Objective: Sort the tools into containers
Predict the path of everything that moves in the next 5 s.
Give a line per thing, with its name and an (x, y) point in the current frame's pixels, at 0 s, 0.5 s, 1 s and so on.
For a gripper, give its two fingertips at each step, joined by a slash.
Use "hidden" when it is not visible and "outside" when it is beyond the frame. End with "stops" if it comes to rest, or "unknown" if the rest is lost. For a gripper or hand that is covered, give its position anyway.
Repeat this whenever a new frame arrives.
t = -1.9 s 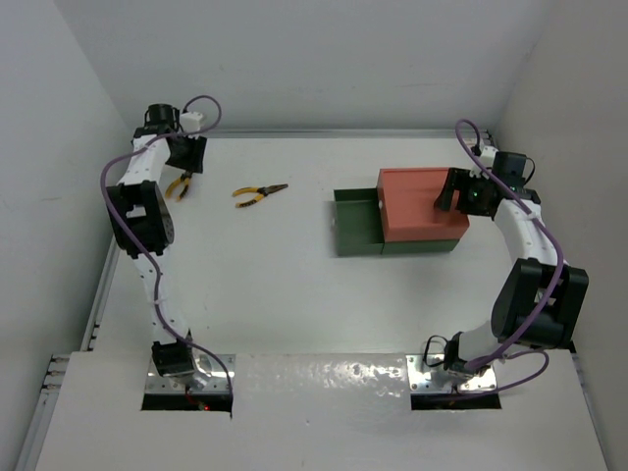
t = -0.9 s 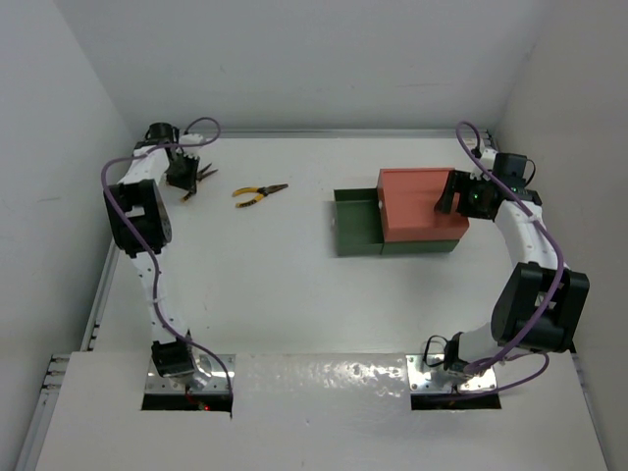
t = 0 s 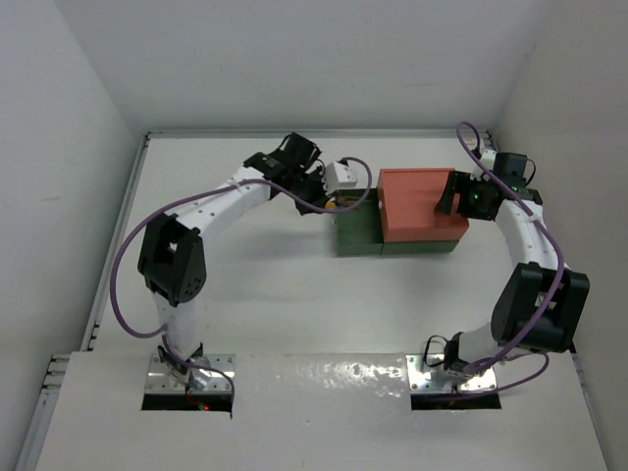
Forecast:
yellow-handled pliers: (338, 201) hidden hidden hidden hidden (366, 229) stops
yellow-handled pliers: hidden (259, 194) (259, 194) (259, 194) (259, 194) (259, 194) (259, 194) (259, 194) (260, 194) (275, 194) (357, 198)
robot's left gripper: (320, 206)/(321, 209) (335, 212)/(336, 216) (336, 213)/(336, 216) (351, 217)/(351, 220) (364, 220)/(364, 225) (378, 188)/(384, 210) (262, 129)/(283, 145) (248, 191)/(264, 207) (254, 200)/(261, 207) (264, 199)/(266, 201) (330, 195)/(331, 199)

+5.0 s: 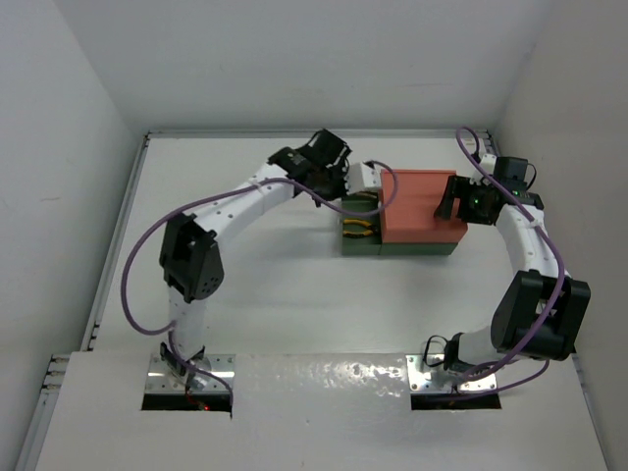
yellow-handled pliers: (357, 196) (357, 220) (364, 222) (366, 219) (365, 217) (365, 216) (365, 215) (365, 214) hidden hidden hidden
green drawer: (376, 222) (376, 222) (376, 222) (377, 222) (375, 222) (374, 222) (373, 222) (375, 222) (400, 223) (412, 223) (412, 223)
robot's left gripper: (330, 193)/(330, 196) (320, 203)/(320, 207) (337, 208)/(336, 212) (353, 202)/(351, 208) (375, 188)/(374, 205) (308, 133)/(325, 144) (303, 187)/(312, 191) (330, 233)/(337, 239) (356, 218)/(365, 225) (370, 216)/(380, 224) (368, 220)/(379, 229)

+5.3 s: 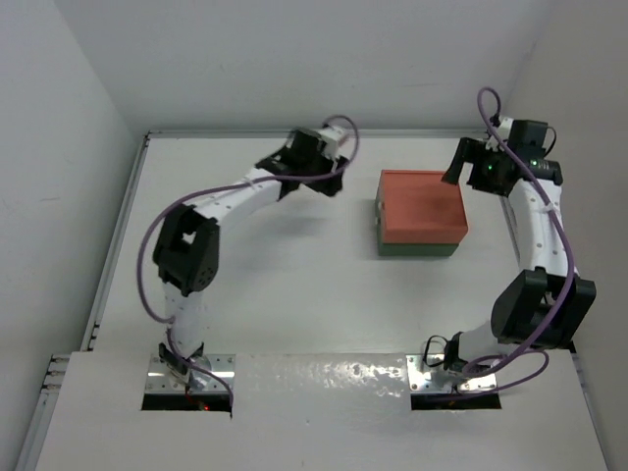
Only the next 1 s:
robot's left gripper: (322, 177)/(339, 186) (140, 178)/(163, 171) (160, 193)/(181, 187)
robot's right gripper: (447, 178)/(480, 186) (500, 236)/(527, 263) (501, 236)/(529, 263)

